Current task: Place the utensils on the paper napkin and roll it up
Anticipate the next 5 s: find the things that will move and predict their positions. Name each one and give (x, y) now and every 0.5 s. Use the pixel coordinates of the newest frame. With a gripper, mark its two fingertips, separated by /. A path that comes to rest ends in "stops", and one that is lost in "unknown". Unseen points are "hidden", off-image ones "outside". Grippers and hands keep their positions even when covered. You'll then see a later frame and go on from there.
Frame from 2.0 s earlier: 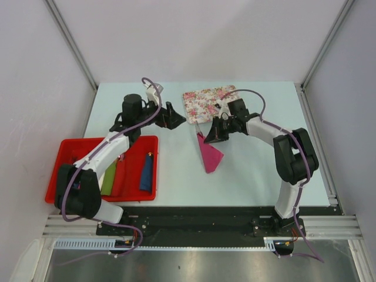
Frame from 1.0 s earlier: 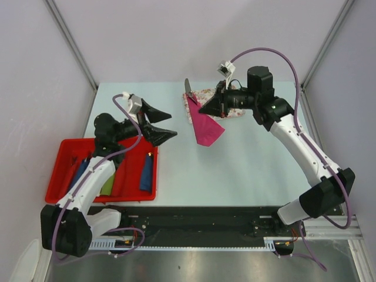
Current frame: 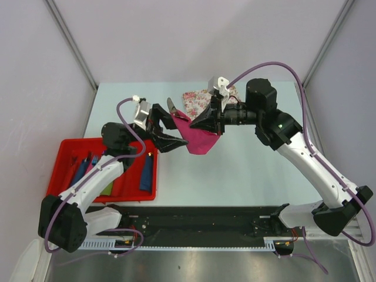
pink napkin roll with utensils: (196, 133) (196, 137) (196, 136) (193, 135) (189, 134) (188, 135) (188, 137) (188, 139) (189, 138) (189, 138) (186, 140)
robot's left gripper: (190, 125)/(189, 141) (191, 128)/(191, 133) (192, 127)/(191, 133) (192, 131)/(192, 131) (187, 125)/(187, 125) (187, 127)/(187, 127) (191, 135)/(191, 135) (194, 138)/(194, 138) (190, 133)/(190, 133) (190, 134)/(190, 134) (191, 138)/(191, 138)
robot's right gripper: (189, 125)/(189, 125) (188, 128)/(188, 128) (190, 127)/(190, 127) (189, 135)/(192, 119) (204, 141)/(207, 124) (207, 141)/(207, 141) (199, 137)/(199, 137) (190, 141)/(190, 141) (204, 134)/(204, 134) (208, 137)/(208, 137) (194, 140)/(194, 140)

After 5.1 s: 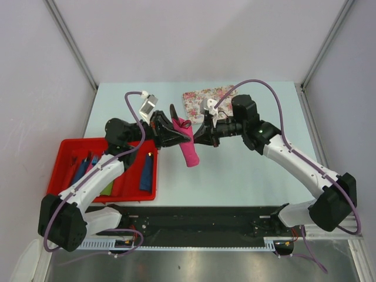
pink napkin roll with utensils: (186, 140) (188, 132) (190, 126) (188, 122) (186, 121) (185, 122) (185, 123) (185, 124) (185, 119) (182, 115) (176, 116)
robot's left gripper: (191, 138)/(191, 138) (191, 129)/(191, 129) (185, 116)/(185, 116) (185, 112)/(185, 112) (187, 113)/(187, 113) (188, 114)/(188, 114) (189, 117)/(189, 117) (190, 119)/(190, 119) (181, 111)/(184, 118) (183, 116)/(184, 121) (183, 115)/(183, 116)
robot's right gripper: (190, 140)/(190, 140) (193, 134)/(194, 130) (211, 111)/(219, 101) (191, 128)/(197, 117) (186, 130)/(192, 118) (185, 132)/(187, 125) (184, 135)/(186, 128) (184, 136)/(184, 136) (185, 131)/(185, 131) (180, 127)/(180, 127) (176, 126)/(176, 126)

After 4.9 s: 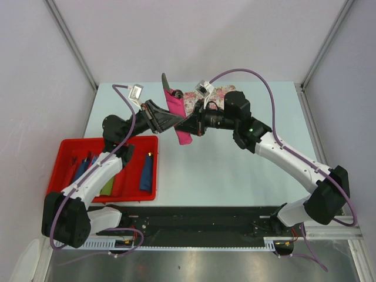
pink napkin roll with utensils: (178, 115) (172, 119) (156, 133) (139, 151) (132, 164) (131, 169) stops
robot's left gripper: (183, 116)/(183, 117) (179, 117)/(179, 117) (163, 135)/(163, 135) (143, 151)/(143, 151) (134, 167)/(134, 167) (133, 172)/(133, 172) (137, 174)/(137, 174) (136, 173)/(138, 172) (130, 170)/(137, 168) (125, 164)/(135, 165) (131, 102)/(149, 109)
robot's right gripper: (176, 126)/(176, 126) (174, 131)/(177, 126) (177, 133)/(185, 122) (178, 135)/(186, 124) (178, 136)/(187, 125) (180, 136)/(189, 127) (182, 134)/(191, 125) (183, 134)/(192, 125) (183, 133)/(192, 125) (183, 133)/(192, 124) (204, 114)/(217, 108)

